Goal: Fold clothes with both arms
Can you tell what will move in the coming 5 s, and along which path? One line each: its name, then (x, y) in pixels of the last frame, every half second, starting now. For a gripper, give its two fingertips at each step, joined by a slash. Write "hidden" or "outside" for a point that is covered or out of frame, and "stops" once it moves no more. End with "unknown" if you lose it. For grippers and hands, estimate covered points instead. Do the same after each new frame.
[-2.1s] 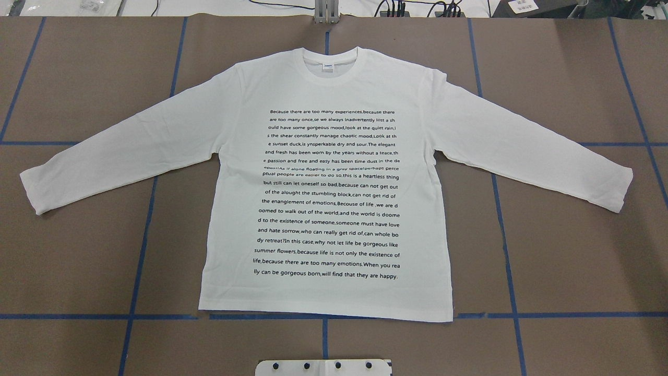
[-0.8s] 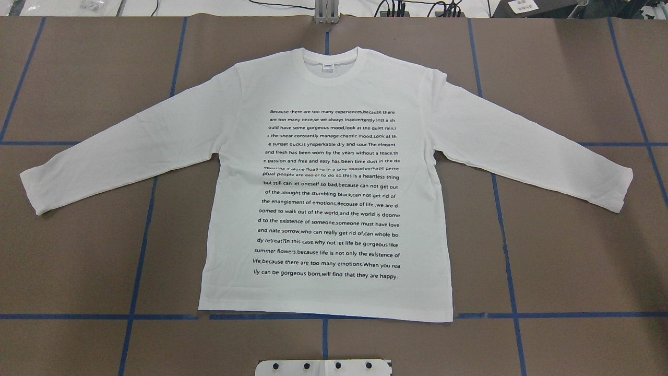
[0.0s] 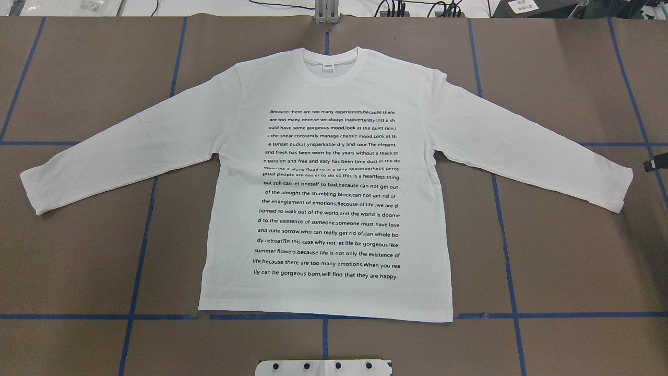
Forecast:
white long-sleeved shirt with printed text: (327, 180) (327, 180) (327, 180) (327, 180) (327, 180) (327, 180) (329, 179) (325, 176) (312, 178) (307, 179) (304, 181)
robot's right gripper: (646, 167)/outside (617, 171)/(648, 168) (615, 175)/(642, 172) (617, 177)/(641, 174) (621, 176)/(633, 175) (624, 171)/(624, 171) (622, 136)/(622, 136) (581, 70)/(582, 70) (455, 61)/(456, 61) (347, 59)/(348, 59) (309, 93)/(309, 93)

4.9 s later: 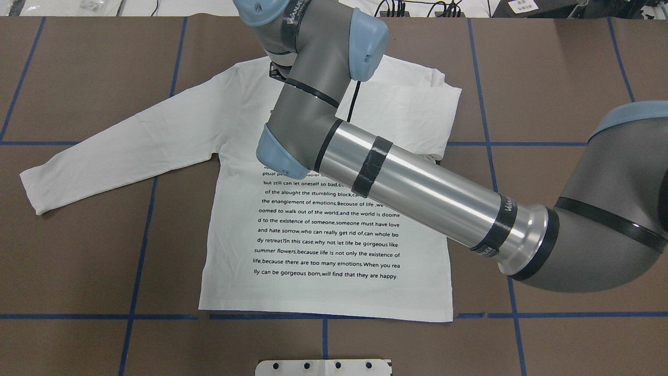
robot's left gripper: outside outside outside outside outside outside outside/(8, 135) outside/(35, 174) (17, 194)/(51, 202) (26, 206)/(58, 214) (30, 210)/(49, 215)
robot's right gripper: (311, 88)/(312, 88) (294, 101)/(295, 101) (280, 95)/(281, 95) (263, 88)/(283, 93) (260, 72)/(300, 79) (330, 50)/(373, 48) (440, 62)/(482, 55) (495, 94)/(537, 86) (500, 98)/(542, 90) stops

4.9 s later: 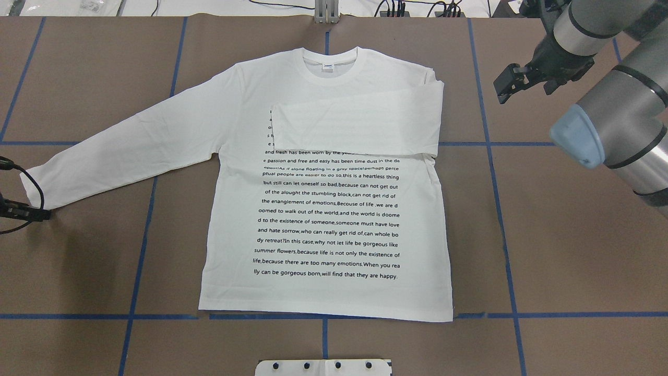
white long-sleeved shirt with printed text: (301, 182) (301, 182) (303, 181) (306, 181) (313, 181) (319, 183) (322, 185) (326, 186) stops
robot's left gripper: (29, 210)/(49, 215) (41, 211)/(42, 212) (49, 201)/(49, 201) (76, 166)/(77, 166) (147, 110)/(148, 110) (219, 71)/(220, 71) (295, 72)/(296, 71) (354, 108)/(355, 108) (387, 139)/(388, 139) (368, 145)/(401, 141) (296, 125)/(336, 126)
robot's right gripper: (501, 100)/(543, 92) (500, 100)/(543, 92) (501, 100)/(543, 92) (537, 114)/(580, 105) (591, 116)/(633, 103) (603, 116)/(646, 104) (605, 116)/(647, 104) (605, 116)/(647, 105) (604, 117)/(647, 105) (593, 110)/(634, 99) (515, 103)/(556, 94)

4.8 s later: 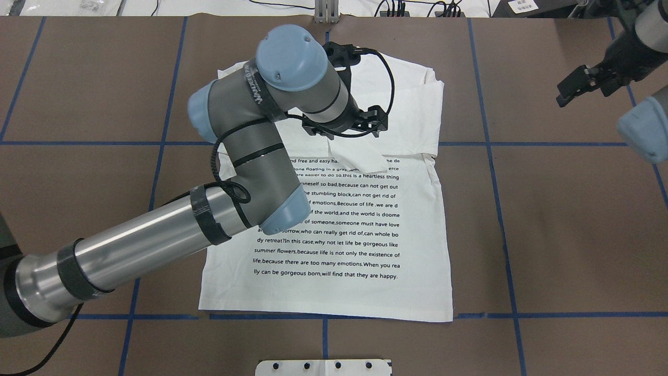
robot's left gripper: (331, 134)/(372, 132) (248, 113)/(286, 120) (172, 92)/(205, 108) (159, 92)/(191, 109) stops
robot's right gripper: (556, 103)/(597, 93) (461, 102)/(503, 94) (379, 99)/(419, 89) (336, 121)/(371, 107) (327, 140)/(358, 123) (327, 148)/(352, 134) (336, 144)/(343, 140) (346, 123)/(347, 123) (379, 91)/(380, 91) (380, 92)/(398, 79) (362, 94)/(395, 76)

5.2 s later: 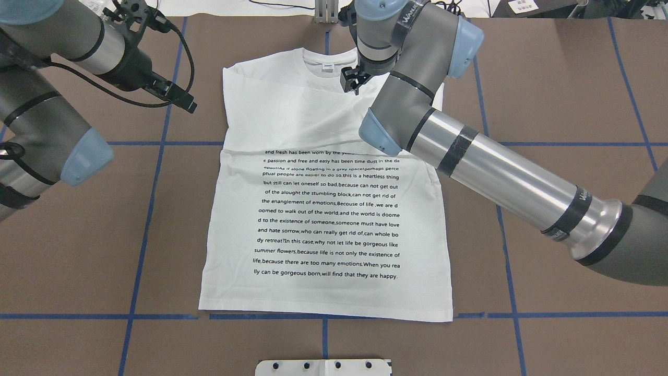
robot's left gripper: (162, 92)/(194, 109) (153, 99)/(187, 113) (135, 121)/(172, 129) (151, 177)/(189, 180) (168, 222)/(207, 224) (178, 259)/(218, 258) (181, 275)/(221, 274) (185, 291)/(222, 288) (193, 295)/(219, 294) (195, 298)/(218, 297) (202, 301)/(213, 300)
robot's right gripper: (357, 92)/(392, 78) (384, 117)/(422, 110) (412, 172)/(453, 171) (422, 224)/(465, 225) (420, 247)/(465, 249) (418, 262)/(463, 263) (428, 272)/(471, 273) (429, 276)/(472, 277) stops

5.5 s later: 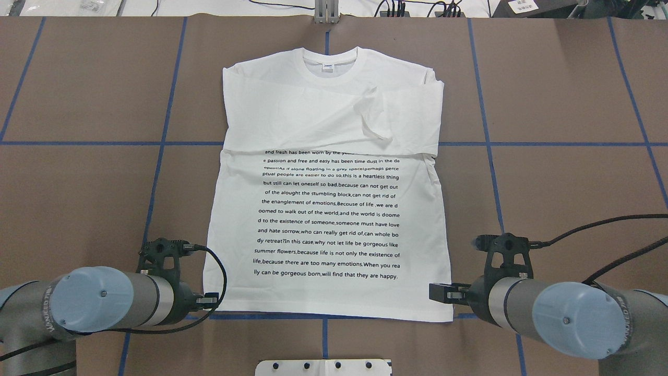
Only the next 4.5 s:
white long-sleeved shirt with printed text: (329, 187) (330, 188) (330, 188) (330, 188) (330, 188) (330, 188) (330, 188) (331, 190) (333, 228) (333, 222)
robot's left gripper: (208, 301)/(209, 301) (212, 302)/(213, 302) (217, 302)/(217, 302) (218, 302)/(219, 302) (218, 302)/(219, 301) (218, 302)/(219, 302) (219, 301)/(219, 301) (220, 302)/(221, 302) (192, 333)/(193, 333) (193, 286)/(194, 286)
robot's right gripper: (436, 288)/(478, 290) (442, 303)/(483, 306) (438, 307)/(465, 311) (438, 307)/(465, 312) (437, 307)/(463, 314) (431, 308)/(455, 315) (433, 308)/(447, 312) (448, 310)/(449, 311) (487, 330)/(489, 331) (491, 291)/(492, 292)

